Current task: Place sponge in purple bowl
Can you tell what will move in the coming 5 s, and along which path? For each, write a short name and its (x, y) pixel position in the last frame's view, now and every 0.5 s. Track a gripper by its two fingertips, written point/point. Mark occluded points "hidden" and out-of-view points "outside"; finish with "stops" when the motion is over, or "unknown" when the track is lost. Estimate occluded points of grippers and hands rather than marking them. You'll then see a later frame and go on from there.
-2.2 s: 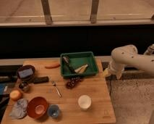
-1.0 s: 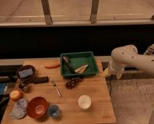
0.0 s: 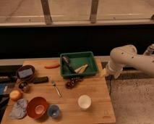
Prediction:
robot's right gripper: (100, 77)/(113, 77) (87, 75)/(99, 72) (69, 75)/(81, 70) (69, 75)/(81, 69) (69, 75)/(80, 69) (55, 73)/(66, 65) (38, 72)/(47, 63) (37, 72)/(46, 63) (36, 72)/(45, 63) (28, 71)/(35, 61) (23, 71)/(29, 61)

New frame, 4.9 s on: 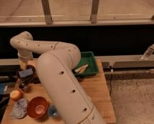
blue sponge: (26, 73) (26, 73) (26, 73) (26, 73) (26, 72) (27, 72) (27, 72) (26, 73) (26, 69) (25, 63) (25, 61)
robot's right gripper: (23, 71)/(30, 61) (22, 71)/(28, 62) (23, 74)/(28, 65) (22, 75)/(28, 66) (23, 75)/(28, 67) (24, 76)/(29, 67) (25, 76)/(29, 70) (27, 72)/(27, 71) (27, 69)/(28, 68) (27, 62)/(27, 61) (27, 55)/(28, 54)

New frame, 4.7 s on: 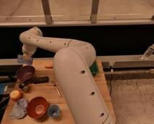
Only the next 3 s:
blue sponge: (25, 60) (25, 61) (24, 62) (24, 64) (24, 67) (24, 70) (26, 73)
robot's right gripper: (27, 58)/(27, 58) (26, 54)/(27, 54) (27, 59)/(27, 58) (25, 63)/(26, 62) (21, 70)/(24, 65) (22, 73)/(28, 65) (22, 73)/(28, 64)

